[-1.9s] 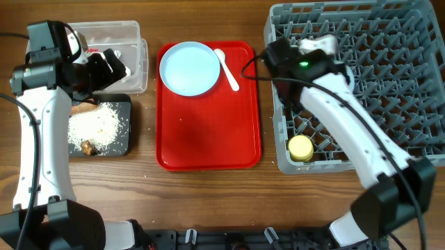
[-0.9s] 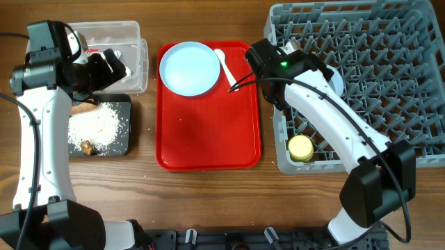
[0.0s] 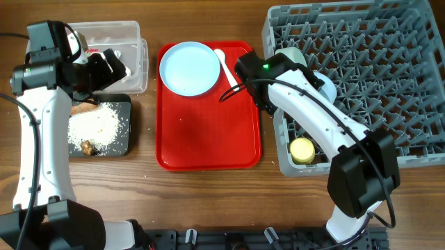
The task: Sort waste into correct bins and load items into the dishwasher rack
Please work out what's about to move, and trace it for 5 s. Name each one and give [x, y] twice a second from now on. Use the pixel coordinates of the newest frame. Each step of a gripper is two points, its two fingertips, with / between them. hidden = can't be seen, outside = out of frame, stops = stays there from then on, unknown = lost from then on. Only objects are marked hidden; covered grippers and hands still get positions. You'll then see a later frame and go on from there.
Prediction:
light blue bowl: [320, 89] [315, 96] [304, 108] hidden [300, 112] hidden [300, 112] stops
light blue plate: [190, 69] [190, 69] [190, 69] [190, 69] [190, 69] [186, 81] [281, 49] [370, 19] [331, 54] stops
robot's right gripper: [321, 85]/[321, 84] [309, 98]/[314, 91] [268, 112]/[291, 85] [191, 53]/[216, 44] [209, 82]/[220, 85] [214, 89]/[214, 89] [297, 43]/[297, 43] [396, 31]/[396, 31] [356, 42]/[356, 42] [295, 48]/[333, 37] [213, 5]/outside

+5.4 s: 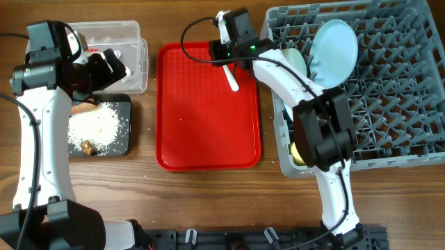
white plastic spoon: [226, 69] [196, 73] [176, 76] [176, 76] [179, 69] hidden hidden hidden [349, 114] [343, 124] [343, 124]
robot's right gripper: [210, 50]/[224, 47] [215, 53]/[225, 54] [188, 72]/[201, 69] [175, 88]/[188, 85] [178, 88]/[181, 88] [180, 88]/[180, 88] [258, 37]/[258, 37] [371, 78]/[371, 79] [335, 99]/[344, 118] [344, 77]/[363, 112] [256, 78]/[290, 77]

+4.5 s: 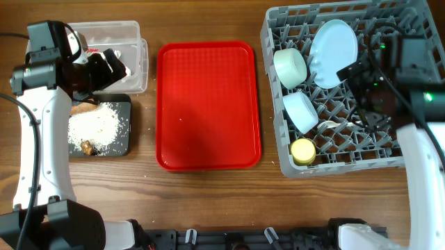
robot's left gripper: [93, 86]/[124, 68] [93, 86]/[124, 68] [93, 86]/[124, 68] [93, 86]/[124, 68] [93, 86]/[124, 68] [93, 86]/[124, 68] [93, 86]/[124, 68] [111, 53]/[145, 47] [120, 114]/[157, 118] [118, 132]/[154, 133] [118, 132]/[154, 133]
robot's right gripper: [345, 73]/[364, 109] [252, 86]/[287, 83] [264, 97]/[303, 87] [294, 78]/[335, 62] [305, 125]/[343, 115] [303, 133]/[340, 123] stops

